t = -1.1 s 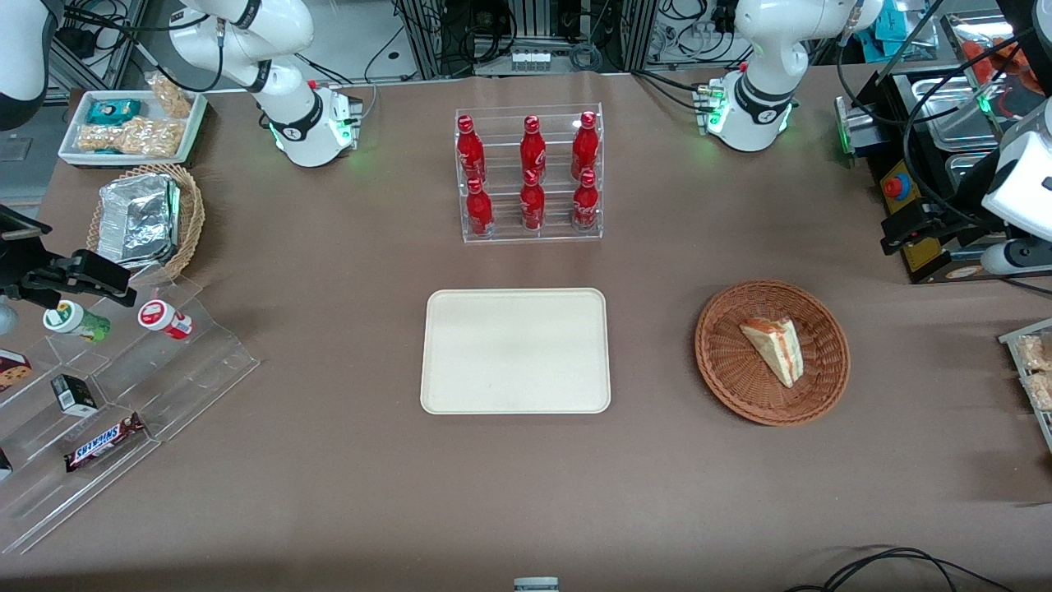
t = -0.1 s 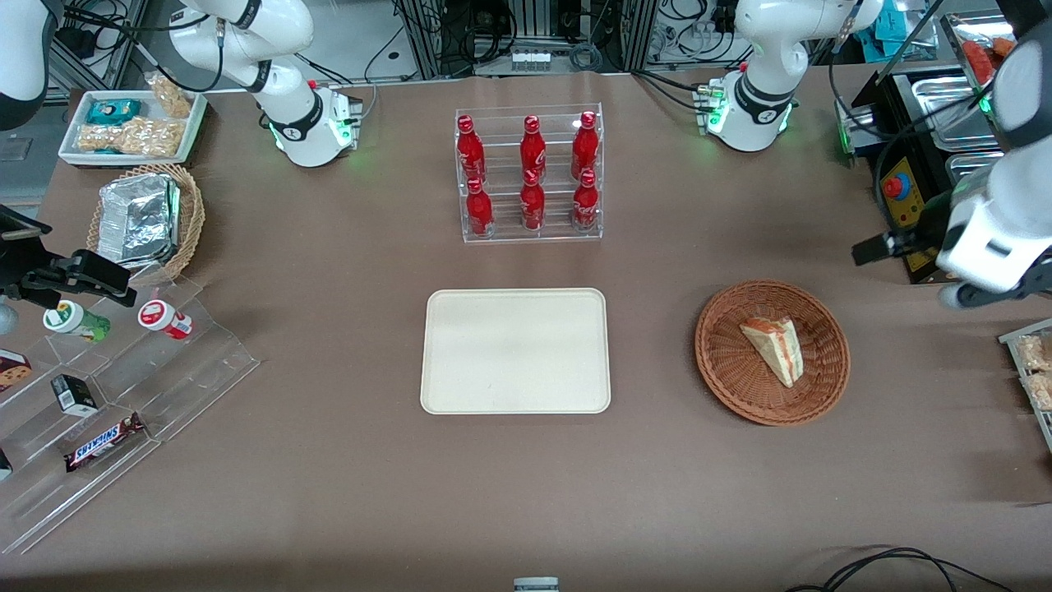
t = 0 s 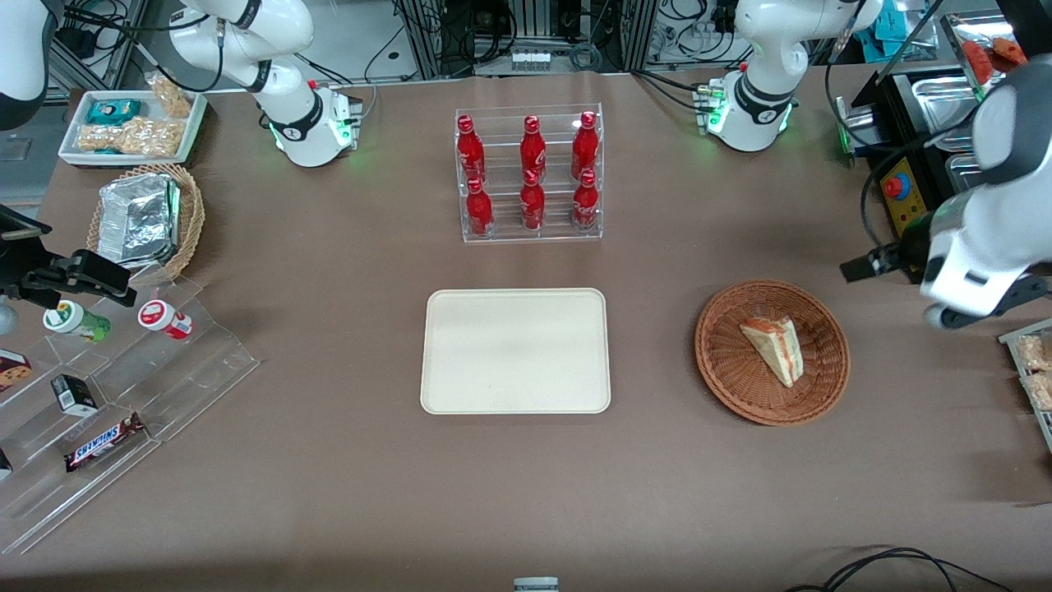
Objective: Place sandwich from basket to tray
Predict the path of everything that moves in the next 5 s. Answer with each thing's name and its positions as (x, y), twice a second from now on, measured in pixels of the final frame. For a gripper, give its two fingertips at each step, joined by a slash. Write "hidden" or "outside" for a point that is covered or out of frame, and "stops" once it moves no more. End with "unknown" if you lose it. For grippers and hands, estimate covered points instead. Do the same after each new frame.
triangular sandwich: (776, 349) (776, 349) (776, 349) (776, 349) (777, 349) (795, 349) (742, 330) (628, 331) (549, 343) (539, 354) (533, 360)
gripper: (847, 271)/(902, 248) (805, 324)/(844, 295) (778, 337)/(807, 303) (772, 340)/(800, 306) (767, 342)/(792, 312) (797, 342)/(803, 335) (744, 314)/(750, 309) (619, 309)/(625, 307) (543, 324)/(549, 323) (529, 343)/(547, 339) (523, 351)/(567, 337)

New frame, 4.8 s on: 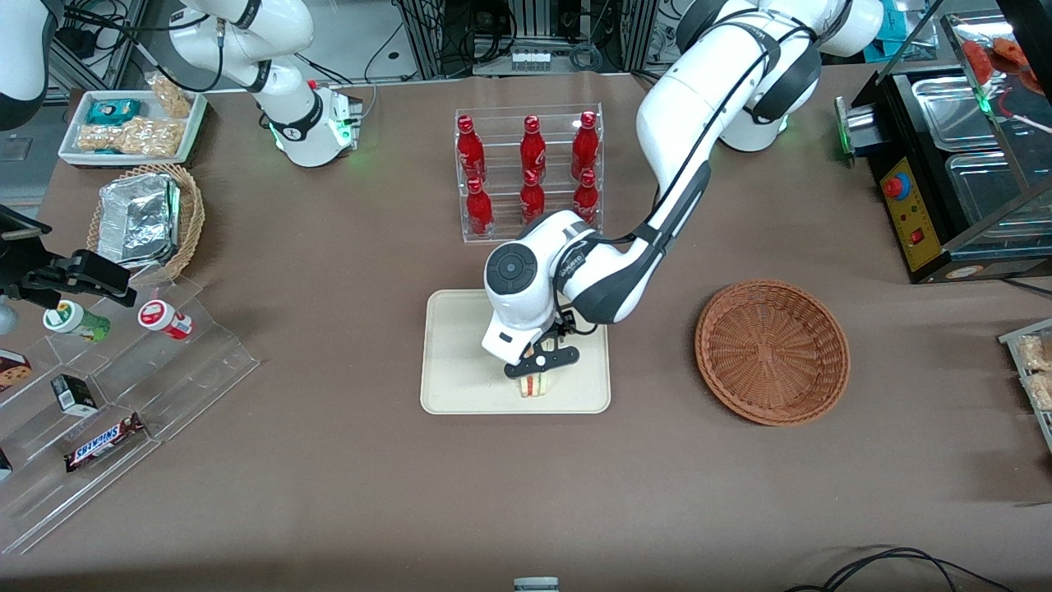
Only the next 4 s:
gripper: (524, 350)/(560, 340) (559, 359)/(606, 340) (681, 337)/(735, 323) (809, 277)/(867, 260) (887, 199)/(953, 178) (893, 188)/(960, 167) (886, 194)/(953, 177) (889, 212)/(957, 203) (884, 220)/(953, 211)

